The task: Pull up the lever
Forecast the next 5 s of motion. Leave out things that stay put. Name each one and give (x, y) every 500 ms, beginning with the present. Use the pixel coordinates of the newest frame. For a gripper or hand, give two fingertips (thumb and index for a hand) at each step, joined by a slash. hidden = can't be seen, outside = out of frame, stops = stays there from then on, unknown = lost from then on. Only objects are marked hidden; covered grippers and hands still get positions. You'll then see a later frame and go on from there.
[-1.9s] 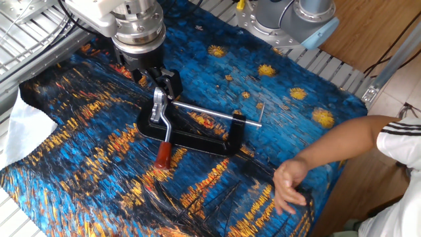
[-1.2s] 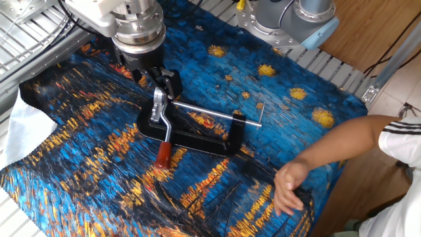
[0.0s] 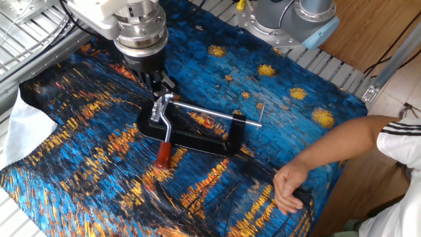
human hand: (302, 205)/(296, 211) (305, 197)/(300, 205) (304, 199)/(298, 207) (299, 198)/(292, 209) (274, 177)/(265, 170) (258, 161)/(250, 128) outside outside (258, 200)/(256, 191) (259, 200)/(257, 190) (244, 163)/(234, 154)
gripper: (157, 96)/(156, 96) (156, 96)/(156, 95) (157, 96)/(156, 96) (156, 98)/(155, 98) (161, 103)/(153, 100) (165, 107)/(150, 101) (168, 112)/(149, 106) (167, 105)/(149, 99) (166, 105)/(144, 100) (165, 128)/(144, 123) (167, 148)/(146, 143)

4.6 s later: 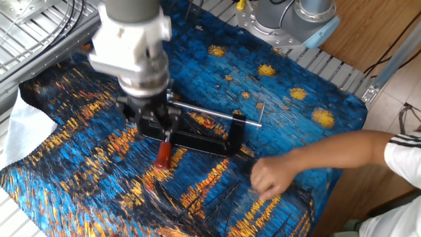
metal lever with red handle: (164, 136) (164, 136) (164, 137) (163, 138) (163, 138) (163, 137) (163, 137) (162, 133) (161, 128) (162, 122) (163, 125)
human hand: (260, 199)/(257, 190) (242, 161)/(231, 150) (235, 155)/(220, 139) (235, 155)/(219, 140) stops
gripper: (165, 136)/(144, 131) (167, 150)/(146, 145) (170, 145)/(151, 140) (172, 151)/(153, 146) (172, 158)/(153, 153) (172, 164)/(154, 159) (168, 163)/(159, 160) (159, 154)/(159, 154) (157, 144)/(157, 144) (156, 124)/(156, 124) (160, 112)/(152, 109)

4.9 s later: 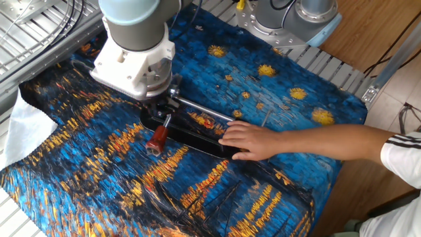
metal lever with red handle: (163, 125) (163, 125) (163, 125) (163, 125) (163, 125) (162, 124) (160, 120) (161, 111) (162, 103) (163, 99) (165, 96)
black C-clamp with steel screw: (198, 128) (198, 128) (198, 128) (198, 128) (198, 128) (198, 127) (198, 126) (200, 123) (201, 122) (201, 121) (202, 118)
gripper: (159, 113)/(152, 110) (168, 119)/(153, 112) (169, 135)/(150, 129) (167, 146)/(146, 140) (165, 153)/(144, 147) (160, 152)/(148, 148) (157, 142)/(147, 138) (159, 129)/(150, 125) (160, 112)/(152, 109) (164, 100)/(156, 96) (172, 103)/(156, 96)

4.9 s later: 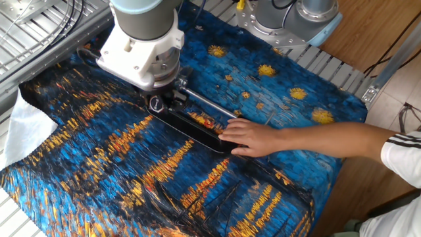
gripper: (170, 101)/(157, 95) (177, 106)/(155, 98) (176, 102)/(158, 96) (180, 87)/(165, 82) (197, 86)/(185, 80) (198, 89)/(198, 89) (193, 92)/(192, 92) (190, 90)/(189, 90) (187, 97)/(185, 96) (178, 123)/(175, 121) (166, 126)/(165, 126)

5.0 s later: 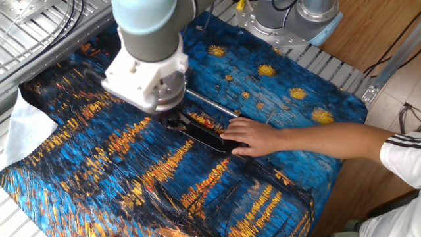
metal lever with red handle: (166, 97) (166, 97) (166, 96) (168, 92) (173, 80) (178, 73) (183, 66) (187, 59) (190, 55) (193, 52) (195, 50)
gripper: (168, 127)/(167, 126) (159, 124)/(158, 124) (158, 118)/(157, 117) (162, 106)/(161, 106) (168, 93)/(167, 93) (173, 83)/(173, 83) (179, 75)/(179, 75) (183, 64)/(182, 64) (189, 57)/(189, 57) (195, 53)/(195, 53) (197, 47)/(197, 46)

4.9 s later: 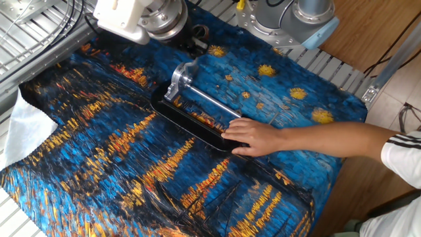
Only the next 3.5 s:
gripper: (197, 47)/(197, 47) (198, 40)/(198, 40) (202, 36)/(201, 36) (201, 42)/(200, 42) (192, 65)/(192, 64) (171, 96)/(170, 95) (160, 107)/(160, 107) (163, 110)/(163, 110)

